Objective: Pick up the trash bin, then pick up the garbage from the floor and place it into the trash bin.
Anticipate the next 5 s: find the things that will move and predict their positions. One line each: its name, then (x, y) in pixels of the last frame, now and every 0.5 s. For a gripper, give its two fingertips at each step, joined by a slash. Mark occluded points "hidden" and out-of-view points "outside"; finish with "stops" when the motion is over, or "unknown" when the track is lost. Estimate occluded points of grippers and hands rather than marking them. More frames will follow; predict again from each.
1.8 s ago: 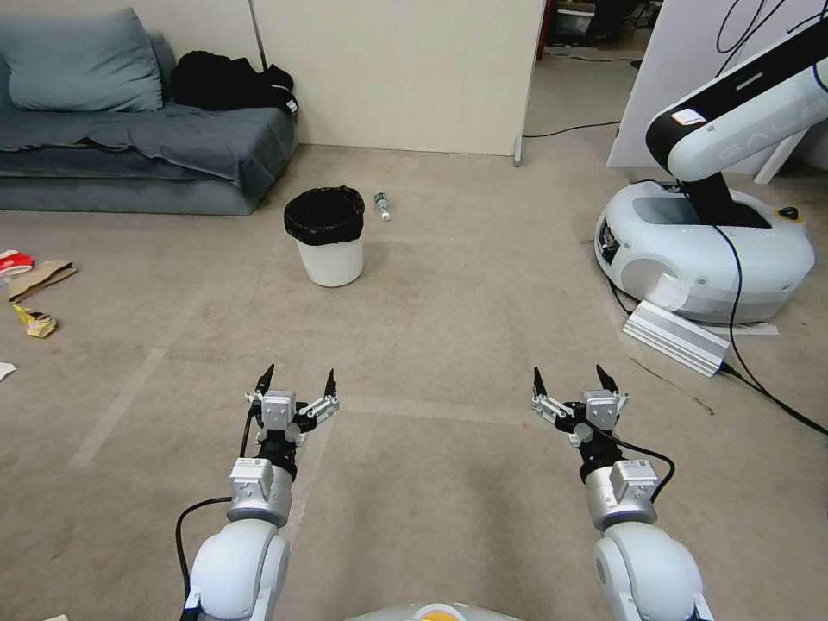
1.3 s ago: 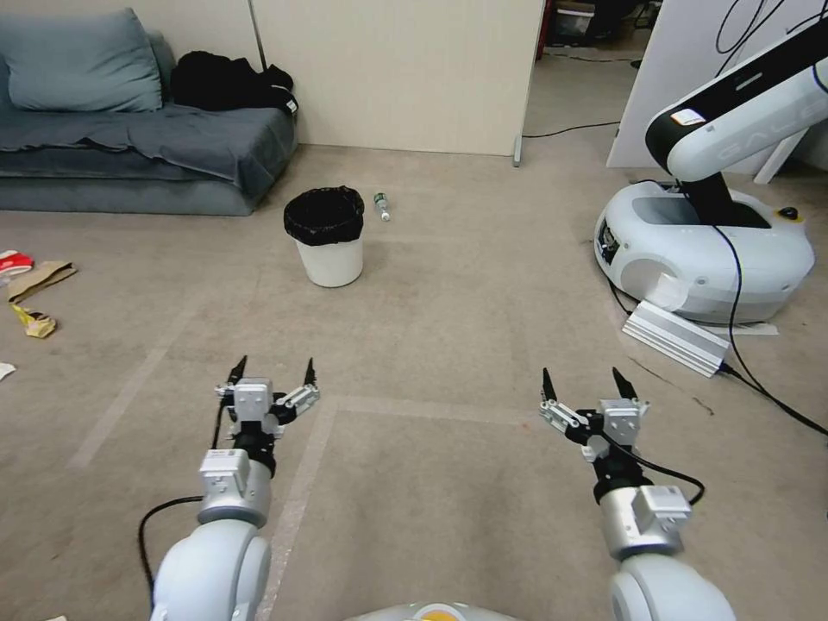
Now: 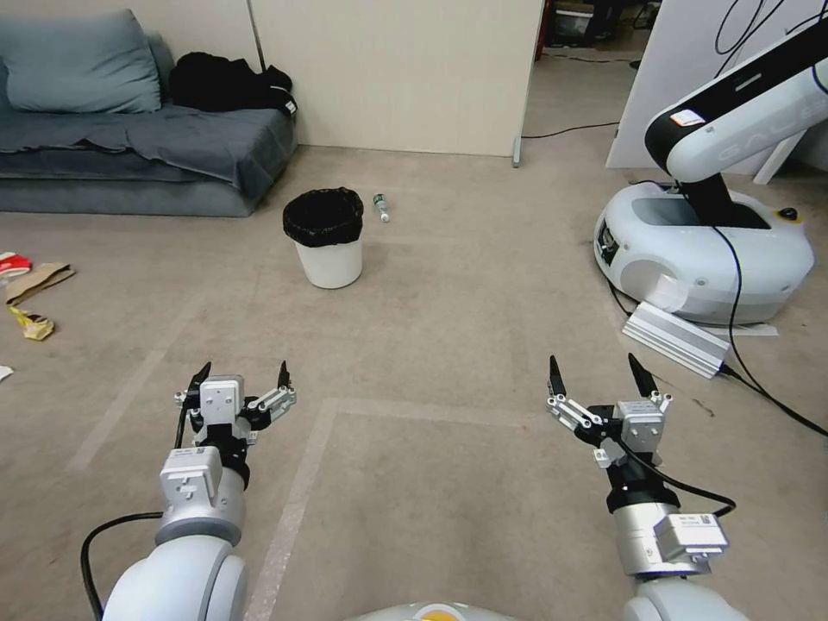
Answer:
white trash bin with black liner: (325, 235) (318, 256) (310, 279) (301, 307) (289, 340) (273, 382) (258, 425) (255, 439) stops
clear plastic bottle with green label: (382, 206) (380, 220) (378, 236) (376, 255) (373, 275) (369, 300) (366, 325) stops
robot's left gripper: (209, 366)/(283, 363) (209, 366)/(283, 363) (209, 366)/(283, 363) (209, 365)/(283, 362) (210, 366)/(284, 363) (210, 367)/(285, 364) (205, 366)/(280, 363) (192, 368)/(269, 363) (158, 381)/(236, 369) (169, 401)/(242, 386) (158, 419)/(229, 400)
robot's right gripper: (629, 357)/(553, 360) (627, 358)/(552, 360) (625, 358)/(549, 361) (624, 358)/(549, 361) (622, 358)/(547, 362) (620, 358)/(545, 363) (620, 357)/(545, 363) (620, 354)/(544, 361) (618, 355)/(543, 363) (614, 357)/(540, 365) (611, 361)/(538, 369)

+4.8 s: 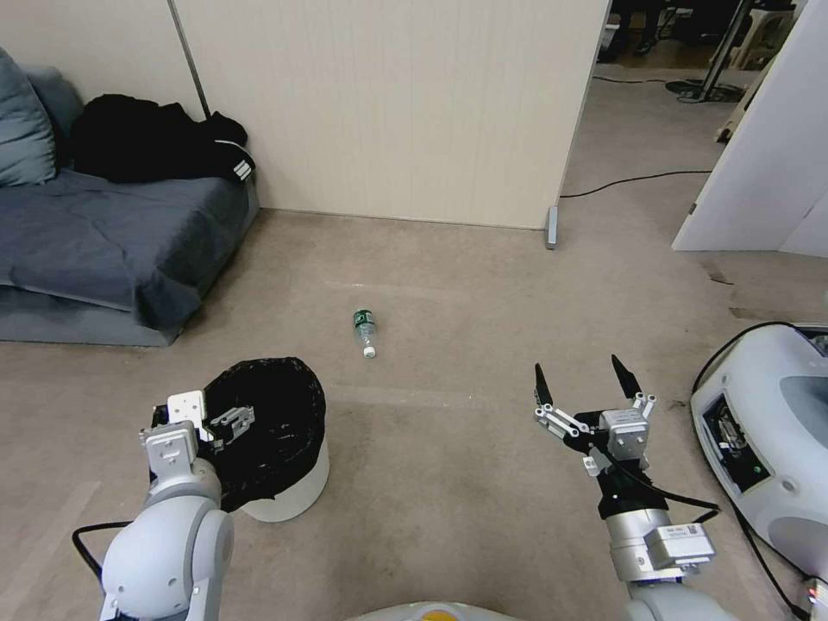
white trash bin with black liner: (255, 439) (255, 439) (255, 439) (255, 439) (255, 439) (251, 439) (256, 429) (269, 413) (277, 419) (279, 431) (281, 428)
robot's left gripper: (166, 413)/(237, 396) (158, 428)/(227, 407) (164, 446)/(230, 424) (160, 452)/(223, 429) (183, 455)/(211, 444) (177, 457)/(183, 454) (185, 460)/(191, 457) (197, 406)/(199, 406) (199, 405)/(201, 405) (199, 415)/(201, 414) (201, 412)/(202, 412)
robot's right gripper: (612, 359)/(538, 368) (610, 363)/(537, 371) (609, 365)/(536, 373) (607, 367)/(535, 376) (607, 368)/(535, 376) (605, 368)/(534, 377) (610, 364)/(537, 373) (614, 356)/(538, 365) (602, 352)/(526, 362) stops

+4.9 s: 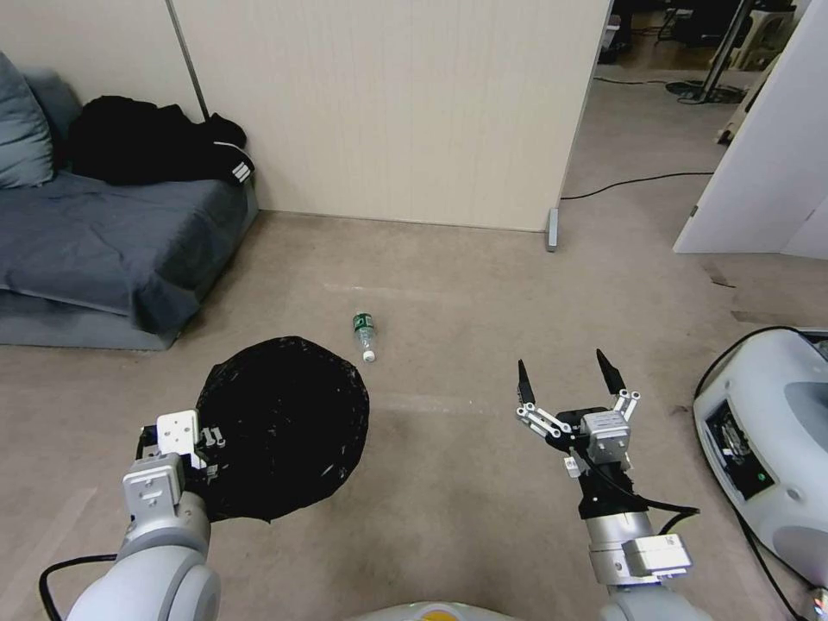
clear plastic bottle with green label: (365, 336) (362, 367) hidden (357, 431) (360, 429) (383, 423) (429, 421) (481, 423) stops
robot's right gripper: (597, 354)/(521, 364) (596, 354)/(521, 365) (594, 355)/(519, 367) (592, 355)/(517, 368) (586, 354)/(511, 369) (584, 354)/(509, 371) (583, 355)/(508, 372) (582, 356)/(508, 373) (605, 341)/(535, 344) (566, 330)/(509, 334) (498, 356)/(452, 367)

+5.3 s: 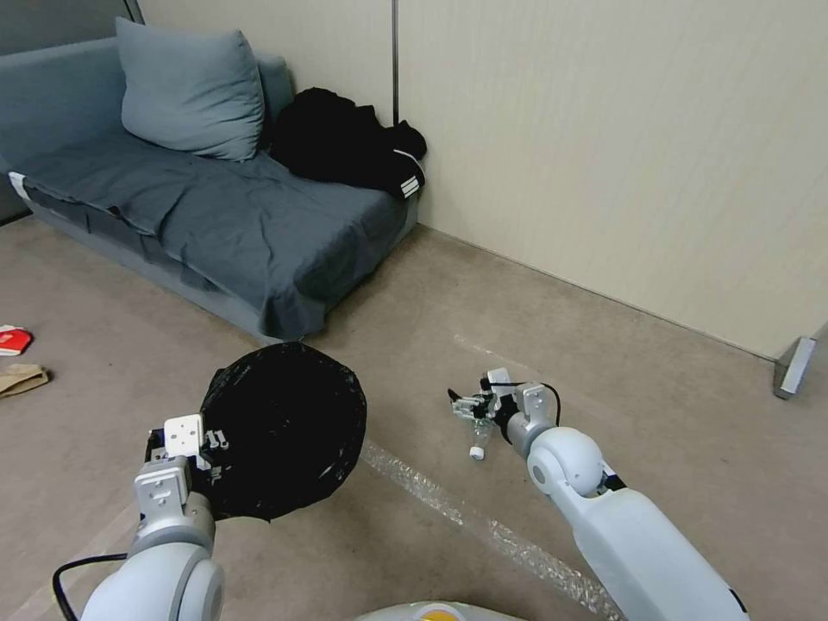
white trash bin with black liner: (282, 431) (283, 431) (283, 431) (284, 431) (285, 432) (286, 433) (288, 433) (299, 439) (310, 441) (321, 442) (326, 444)
clear plastic bottle with green label: (481, 423) (481, 423) (481, 423) (481, 423) (481, 423) (486, 415) (486, 400) (433, 340) (384, 363) (338, 410) (338, 423)
robot's left gripper: (205, 416)/(206, 416) (206, 415)/(208, 415) (206, 416)/(207, 416) (206, 415)/(207, 415) (207, 416)/(208, 416) (207, 418)/(209, 418) (211, 418)/(212, 417) (225, 420)/(226, 420) (245, 424)/(247, 424) (249, 422)/(250, 422) (255, 423)/(256, 423)
robot's right gripper: (492, 380)/(450, 391) (504, 400)/(463, 411) (498, 408)/(458, 416) (499, 415)/(459, 421) (500, 421)/(464, 426) (494, 422)/(477, 424) (490, 406)/(480, 408) (432, 334)/(420, 338) (358, 389)/(348, 405) (337, 422)/(329, 438) (345, 404)/(320, 451)

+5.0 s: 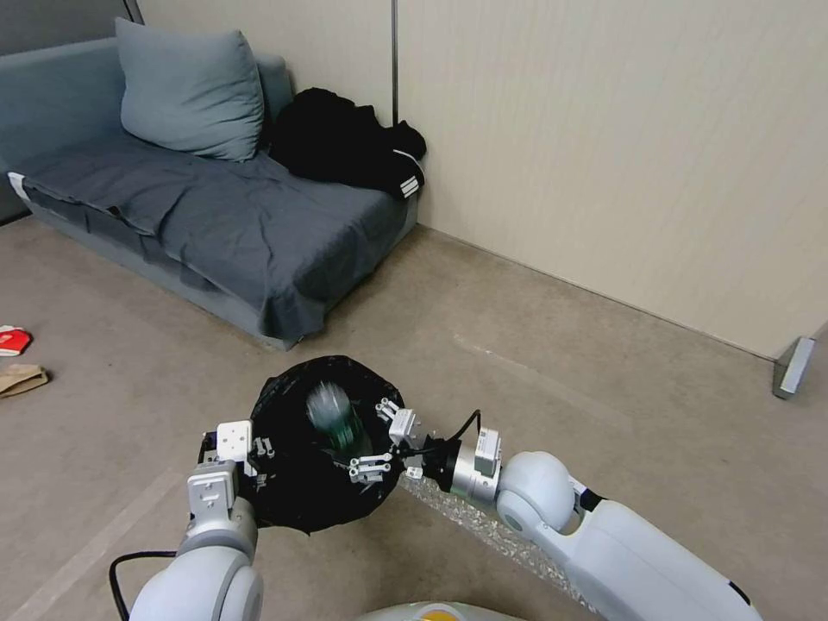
white trash bin with black liner: (326, 444) (327, 445) (320, 444) (309, 438) stops
clear plastic bottle with green label: (338, 423) (338, 483) (330, 484) (320, 478) stops
robot's left gripper: (255, 423)/(256, 423) (257, 423)/(258, 423) (253, 426)/(254, 426) (239, 416)/(240, 415) (237, 413)/(238, 413) stops
robot's right gripper: (345, 404)/(320, 451) (351, 391)/(318, 452) (385, 310)/(338, 370) (514, 307)/(451, 330) (530, 338)/(466, 351) (541, 337)/(477, 348) (541, 332)/(478, 344) (537, 330)/(474, 342) stops

